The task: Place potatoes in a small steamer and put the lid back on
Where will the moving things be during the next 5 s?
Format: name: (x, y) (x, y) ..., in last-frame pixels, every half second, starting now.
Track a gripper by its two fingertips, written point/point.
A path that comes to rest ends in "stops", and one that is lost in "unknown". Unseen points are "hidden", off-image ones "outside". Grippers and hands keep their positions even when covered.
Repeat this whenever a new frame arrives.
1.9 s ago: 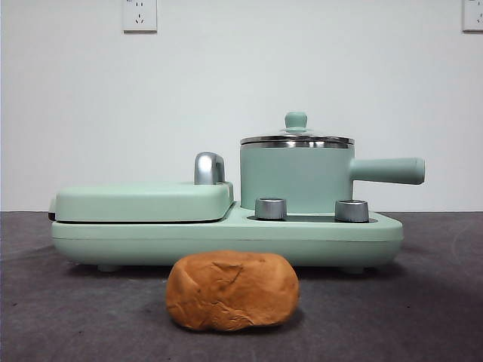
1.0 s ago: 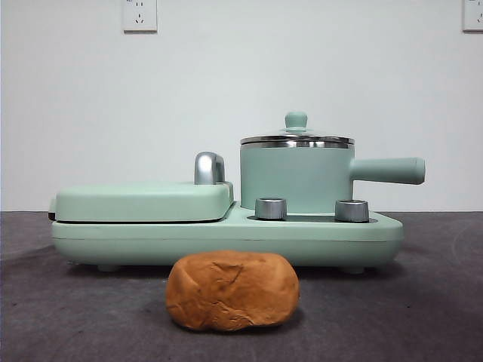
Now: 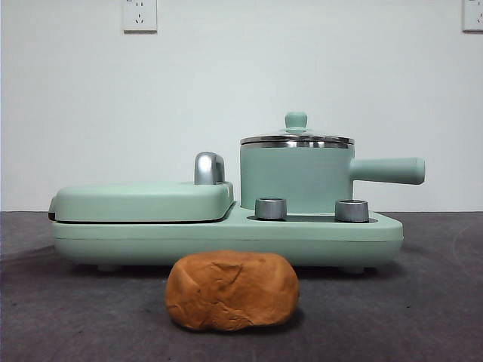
left gripper: outside outside (18, 4)/(27, 0) outside (159, 41)/(184, 23) (220, 80)/(248, 69) (259, 98)/(286, 90) (287, 103)/(315, 96) (285, 125)/(315, 121) (306, 124)/(309, 120) (305, 116)/(307, 112)
right gripper: outside outside (459, 5)/(472, 8) (461, 11)/(479, 15) (461, 11)/(479, 15) (461, 11)/(479, 15) (461, 11)/(479, 15) (461, 11)/(479, 15) (463, 13)/(481, 17) (466, 16)/(481, 20) (466, 16)/(481, 20)

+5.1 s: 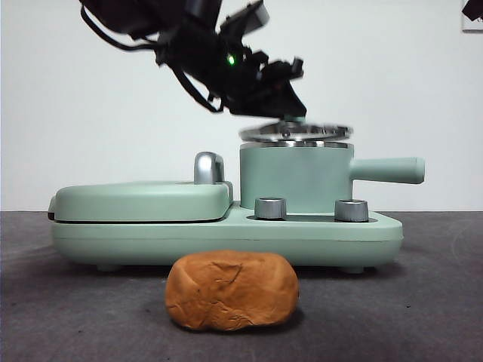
glass lid with green knob: (296, 128) (277, 77) (218, 39) (114, 44) (59, 18) (56, 15) stops
brown potato: (232, 291) (232, 291) (232, 291) (232, 291) (232, 291) (232, 291) (225, 284) (240, 226) (277, 105) (298, 63) (298, 103)
left gripper: (304, 115)/(306, 111) (286, 60)/(289, 55) (229, 21)/(233, 16) (140, 17)/(146, 13) outside outside outside outside outside outside outside
right gripper: (466, 16)/(481, 20) (466, 16)/(481, 20) (462, 16)/(480, 20) (419, 47)/(434, 62) (328, 110)/(340, 126) (249, 215)/(258, 218) (225, 275)/(246, 265) (238, 221)/(265, 212) (270, 93)/(306, 89) (289, 50)/(325, 47) (290, 94)/(319, 90)

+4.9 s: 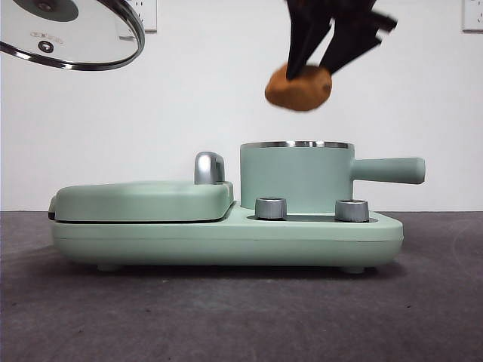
glass lid with green knob: (54, 15) (53, 15) (50, 20) (50, 20) (50, 20) (70, 25) (141, 41) (220, 70) (263, 87) (284, 116) (296, 129)
brown potato: (299, 87) (297, 140) hidden hidden hidden hidden hidden hidden hidden hidden hidden
left gripper: outside outside outside outside outside (98, 4)/(104, 0) (155, 17)/(160, 13) (231, 50)/(234, 46) (273, 72)/(275, 67) (294, 104)/(296, 100) (305, 117)/(308, 113)
right gripper: (290, 78)/(321, 73) (289, 136)/(315, 130) (288, 157)/(311, 152) (294, 98)/(322, 100) (329, 66)/(363, 72) (396, 61)/(434, 69) (448, 47)/(478, 56) (461, 53)/(481, 62) (471, 63)/(481, 72) (473, 65)/(481, 74) (474, 66)/(481, 75)

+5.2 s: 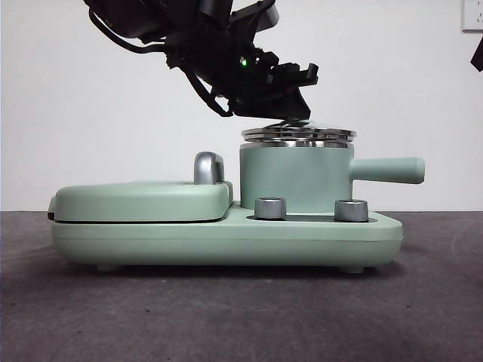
left gripper: (308, 117)/(310, 113) (309, 120)/(311, 117) (308, 122)/(310, 118) (306, 123)/(309, 119) (299, 123)/(307, 120) (269, 109)/(298, 106) (230, 80)/(261, 66) (162, 67)/(195, 45) (119, 76)/(154, 51) (126, 68)/(131, 62) (126, 68)/(131, 62)
right gripper: (475, 67)/(481, 76) (476, 69)/(481, 78) (477, 72)/(481, 81) (476, 77)/(481, 86) (475, 82)/(481, 91) (474, 83)/(481, 92) (456, 86)/(471, 95) (377, 92)/(411, 101) (346, 109)/(383, 116) (352, 104)/(358, 108) (352, 102)/(358, 107)

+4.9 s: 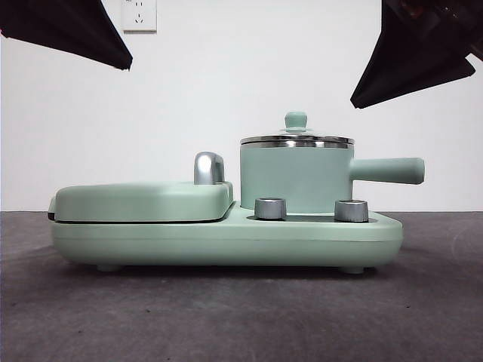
right gripper: (352, 102)/(358, 107) (352, 102)/(358, 107) (352, 102)/(358, 107) (356, 99)/(362, 104) (367, 89)/(373, 94) outside outside outside outside outside outside

